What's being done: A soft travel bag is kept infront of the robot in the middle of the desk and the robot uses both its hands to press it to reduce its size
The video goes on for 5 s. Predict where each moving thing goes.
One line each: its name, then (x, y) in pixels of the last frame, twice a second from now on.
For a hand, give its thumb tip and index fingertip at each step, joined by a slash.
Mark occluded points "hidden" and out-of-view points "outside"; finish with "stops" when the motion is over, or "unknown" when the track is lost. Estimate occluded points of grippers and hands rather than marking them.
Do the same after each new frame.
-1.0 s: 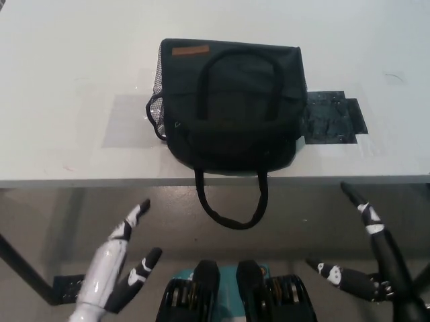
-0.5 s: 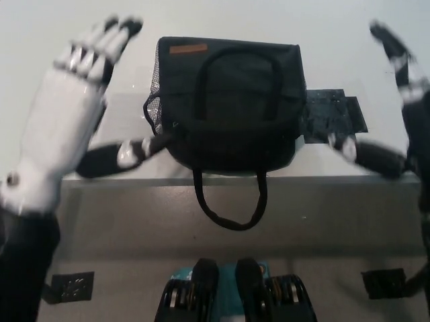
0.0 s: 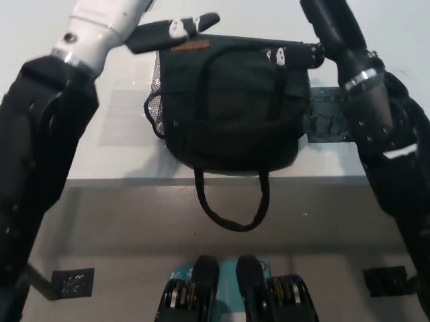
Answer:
black soft travel bag: (231, 109) (231, 109) (231, 109) (228, 115) (230, 129) (230, 136) (230, 136) (232, 127) (231, 107) (241, 99) (241, 103)
left robot hand: (218, 17)/(178, 0) (226, 30)/(198, 0) (243, 37)/(214, 0) (230, 70)/(200, 38) (228, 109)/(197, 80) (228, 125)/(196, 93) (228, 127)/(197, 95) (226, 90)/(193, 57) (220, 0)/(195, 0) (251, 4)/(218, 0) (200, 70)/(184, 1)
right robot hand: (253, 54)/(279, 0) (249, 80)/(259, 0) (246, 82)/(265, 5) (239, 106)/(263, 48) (235, 126)/(264, 77) (235, 134)/(262, 87) (234, 135)/(261, 89) (232, 109)/(254, 52) (242, 0)/(282, 0) (286, 22)/(316, 0) (300, 141)/(306, 39)

